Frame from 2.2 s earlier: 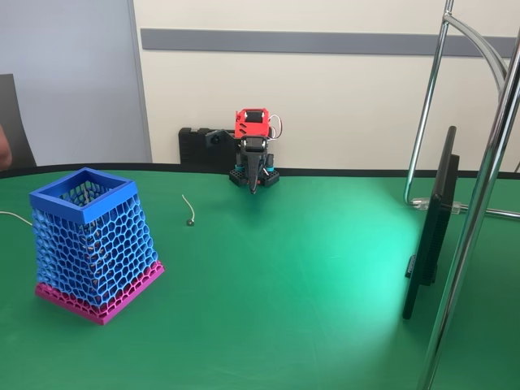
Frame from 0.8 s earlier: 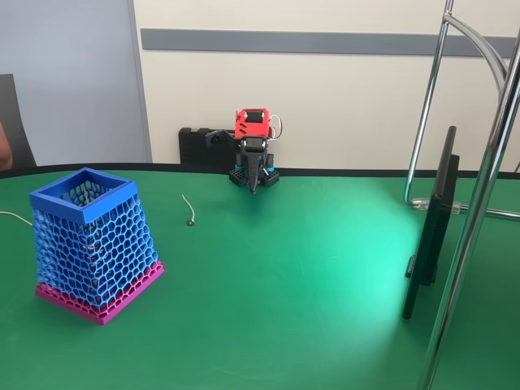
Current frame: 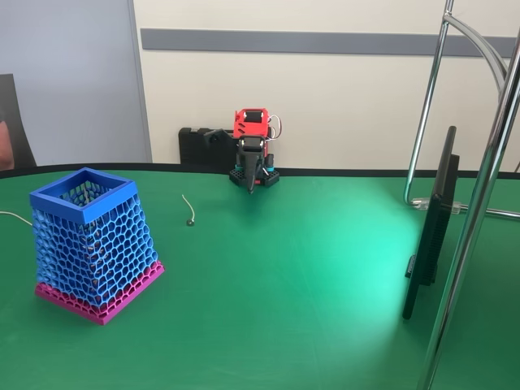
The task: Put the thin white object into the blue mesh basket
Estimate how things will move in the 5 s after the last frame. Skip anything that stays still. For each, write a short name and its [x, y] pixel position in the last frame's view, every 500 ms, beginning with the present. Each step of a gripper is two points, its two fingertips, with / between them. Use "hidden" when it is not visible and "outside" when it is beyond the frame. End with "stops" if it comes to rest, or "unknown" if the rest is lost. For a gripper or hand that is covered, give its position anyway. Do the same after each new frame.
gripper: [248, 195]/[248, 195] [246, 190]/[246, 190] [225, 187]/[225, 187] [199, 196]/[199, 196] [189, 203]/[186, 203] [189, 209]/[181, 209] [190, 215]/[183, 215] [194, 219]/[187, 219] [195, 220]/[188, 220] stops

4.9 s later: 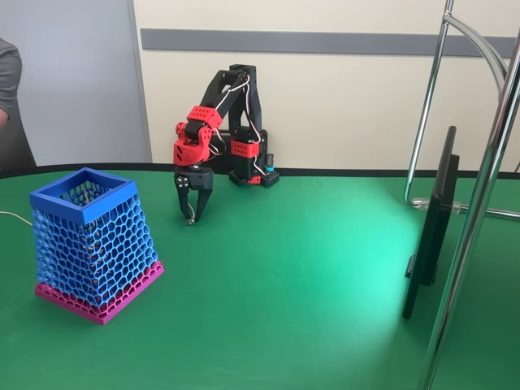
thin white wire with metal end: [189, 210] [189, 210] [185, 211] [181, 210] [171, 201] [161, 192] [140, 166] [111, 138] [95, 152] [98, 168] [91, 177]
gripper: [196, 222]/[190, 222] [196, 223]/[191, 223] [195, 222]/[193, 222] [197, 223]/[195, 224] [204, 225]/[203, 225] [190, 209]/[189, 209] [169, 180]/[169, 180] [133, 149]/[133, 148] [113, 164]/[112, 163] [113, 170]/[109, 167] [106, 174]/[89, 163]

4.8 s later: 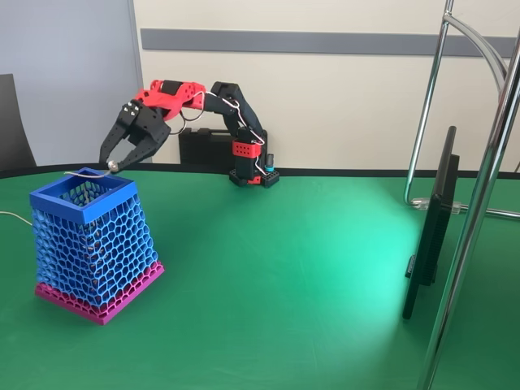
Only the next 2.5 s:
thin white wire with metal end: [93, 173] [88, 183] stops
gripper: [107, 173]/[95, 165] [109, 175]/[73, 155] [139, 174]/[97, 152] [204, 183]/[192, 172] [241, 179]/[241, 179] [244, 191]/[244, 191]

